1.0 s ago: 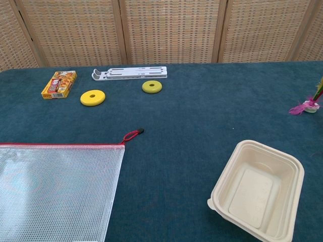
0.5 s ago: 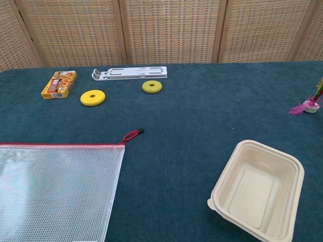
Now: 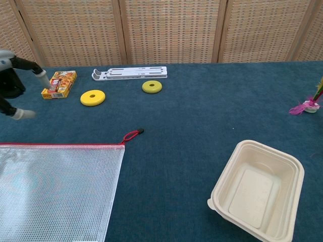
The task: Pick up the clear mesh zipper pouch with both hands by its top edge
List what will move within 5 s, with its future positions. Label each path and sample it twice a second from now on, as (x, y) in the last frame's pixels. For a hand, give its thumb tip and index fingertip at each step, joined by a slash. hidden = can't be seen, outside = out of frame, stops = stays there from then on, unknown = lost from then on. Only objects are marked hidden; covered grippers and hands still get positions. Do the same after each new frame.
clear mesh zipper pouch: (40, 196) (40, 196) (40, 196) (40, 196) (40, 196) (42, 194) (57, 183) (109, 153) (131, 144) (134, 142) (137, 142)
left robot hand: (34, 114)/(48, 87) (101, 121)/(108, 110) (121, 132)/(126, 126) (132, 139)/(135, 133) (134, 138)/(136, 134) (134, 132)/(135, 128) (142, 106)/(142, 102) (154, 52)/(154, 47) (176, 43)/(176, 39) (179, 43)/(178, 38) (182, 42)/(181, 37)
right robot hand: outside outside outside outside outside outside outside (301, 117)/(274, 66) (216, 87)/(202, 68) (179, 79)/(178, 71) (170, 86)/(173, 77)

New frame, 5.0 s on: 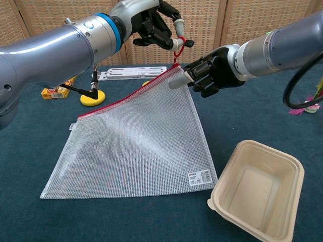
clear mesh zipper pouch: (137, 142) (138, 141) (144, 135) (153, 123) (164, 106) (171, 87) (180, 80) (182, 82) (174, 131) stops
left robot hand: (182, 42)/(181, 37) (181, 42)/(179, 37) (173, 44)/(172, 39) (150, 50)/(149, 45) (129, 54)/(127, 50) (102, 57)/(100, 53) (77, 59)/(75, 55) (75, 60)/(73, 56) (66, 70)/(70, 27) (30, 68)/(35, 10) outside
right robot hand: (170, 86)/(173, 77) (171, 83)/(173, 79) (172, 77)/(174, 73) (175, 60)/(177, 57) (182, 39)/(184, 36) (201, 19)/(204, 16) (223, 11)/(225, 8) (229, 20)/(232, 17) (242, 42)/(249, 20) (280, 64)/(275, 11) outside

